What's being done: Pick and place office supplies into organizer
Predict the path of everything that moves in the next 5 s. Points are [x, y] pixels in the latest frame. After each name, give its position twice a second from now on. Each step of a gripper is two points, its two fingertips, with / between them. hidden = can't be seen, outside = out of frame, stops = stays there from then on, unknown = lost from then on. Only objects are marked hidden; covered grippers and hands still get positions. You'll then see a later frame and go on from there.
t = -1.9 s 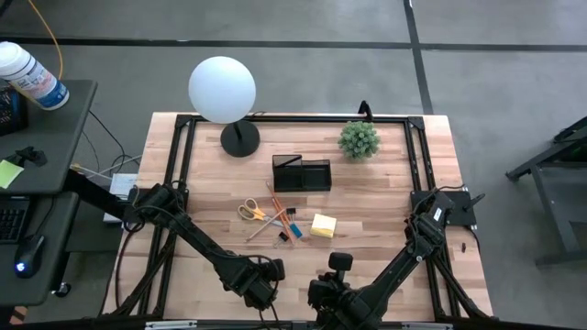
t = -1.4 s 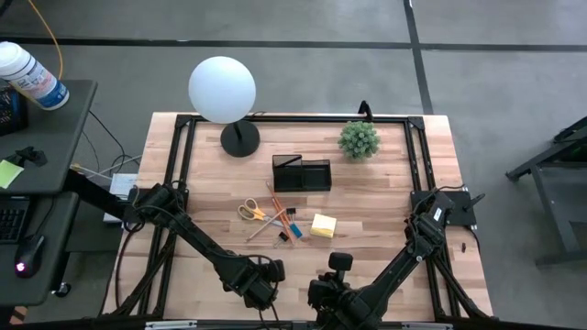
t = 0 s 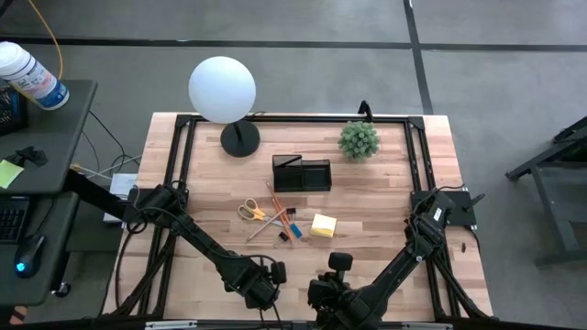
robot's left gripper: [263, 278]/[262, 278] [261, 267]/[261, 267] [265, 269]/[264, 269] [262, 258]/[261, 259] [274, 221]/[274, 221] [300, 183]/[300, 183] [313, 164]/[313, 164] [310, 152]/[310, 152] [303, 151]/[303, 151] [295, 153]/[295, 153] [290, 158]/[290, 158]
robot's right gripper: [320, 275]/[320, 274] [320, 275]/[320, 274] [320, 275]/[320, 274] [325, 283]/[325, 282] [326, 286]/[327, 285] [324, 284]/[324, 283] [322, 283]/[322, 282] stops

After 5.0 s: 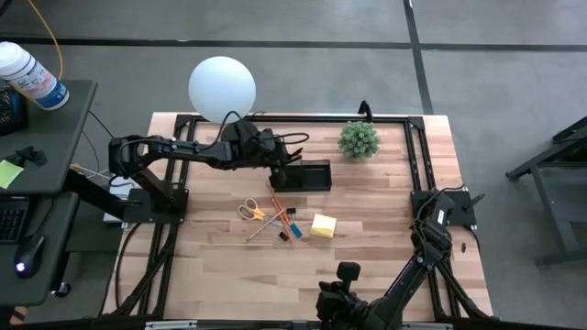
robot's left gripper: [290, 158]/[290, 158] [286, 164]/[287, 165] [286, 162]/[288, 167] [280, 164]/[280, 168] [260, 202]/[260, 202] [253, 208]/[253, 208] [251, 206]/[251, 206] [253, 214]/[253, 215] [270, 221]/[271, 222] [274, 216]/[278, 221] [273, 214]/[276, 219]
robot's right gripper: [320, 282]/[320, 281] [319, 281]/[319, 280] [318, 280]/[319, 279] [316, 274]/[316, 273] [309, 257]/[309, 257] [320, 222]/[320, 221] [332, 205]/[332, 204] [334, 202]/[334, 201] [329, 195]/[329, 194] stops

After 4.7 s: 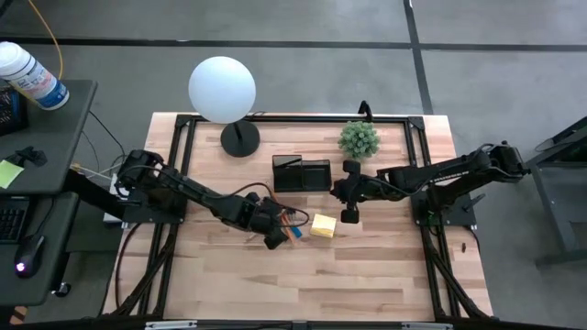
robot's left gripper: [273, 218]/[276, 222] [272, 211]/[276, 215] [274, 214]/[276, 218] [275, 214]/[278, 219] [275, 214]/[278, 218] [276, 214]/[277, 216] [273, 214]/[273, 215] [278, 194]/[278, 194] [291, 173]/[291, 173] [306, 161]/[306, 162] [318, 154]/[318, 154]
robot's right gripper: [329, 194]/[329, 193] [329, 196]/[329, 195] [329, 196]/[329, 195] [329, 196]/[329, 195] [329, 196]/[329, 195] [329, 196]/[329, 195] [329, 196]/[329, 195] [333, 196]/[333, 196] [335, 202]/[335, 202] [336, 209]/[336, 208] [335, 208]/[335, 208]

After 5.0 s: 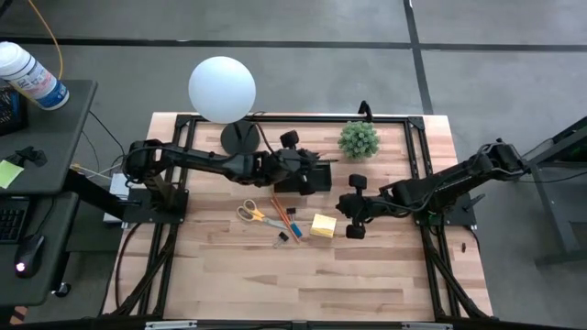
robot's left gripper: [318, 154]/[318, 154] [323, 146]/[323, 146] [318, 150]/[318, 150] [313, 150]/[313, 151] [311, 151]/[312, 155] [312, 154]/[314, 160] [305, 166]/[306, 172] [282, 201]/[279, 207] [276, 208]/[273, 214] [280, 218]/[276, 224] [278, 214]/[275, 220]
robot's right gripper: [335, 208]/[335, 208] [335, 208]/[335, 207] [335, 208]/[335, 207] [334, 208]/[334, 207] [334, 208]/[334, 207] [334, 208]/[334, 207] [335, 208]/[335, 207] [333, 208]/[333, 208] [333, 209]/[333, 208] [327, 222]/[327, 221] [309, 237]/[309, 237]

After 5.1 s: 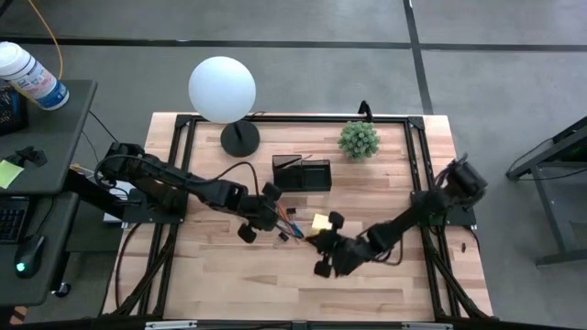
robot's left gripper: [277, 214]/[274, 220] [263, 224]/[260, 229] [256, 248]/[256, 248] [257, 225]/[257, 225] stops
robot's right gripper: [305, 242]/[305, 241] [296, 250]/[297, 250] [297, 254]/[297, 253] [296, 249]/[297, 248] [298, 246]/[298, 246] [308, 250]/[308, 249] [308, 251]/[308, 251] [301, 254]/[301, 254] [299, 248]/[300, 248] [294, 249]/[299, 244] [294, 246]/[298, 241]

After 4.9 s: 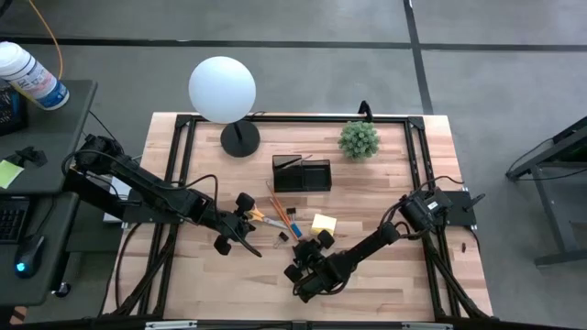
red-orange pencil: [284, 221] [283, 221] [283, 221] [283, 219] [277, 221] [277, 220] stops
robot's left gripper: [255, 229]/[255, 229] [255, 229]/[255, 229] [255, 229]/[254, 229] [255, 229]/[254, 230] [254, 229]/[254, 230] [251, 228]/[251, 228] [248, 227]/[248, 227] [245, 226]/[244, 226] [238, 228]/[238, 228] [235, 237]/[235, 237] [234, 240]/[233, 240]
robot's right gripper: [293, 246]/[298, 241] [296, 246]/[301, 242] [295, 242]/[299, 237] [292, 238]/[297, 234] [294, 236]/[294, 236] [294, 235]/[294, 234] [292, 234]/[292, 234] [291, 228]/[291, 228] [274, 219]/[274, 219] [268, 214]/[268, 213] [274, 215]/[276, 211]

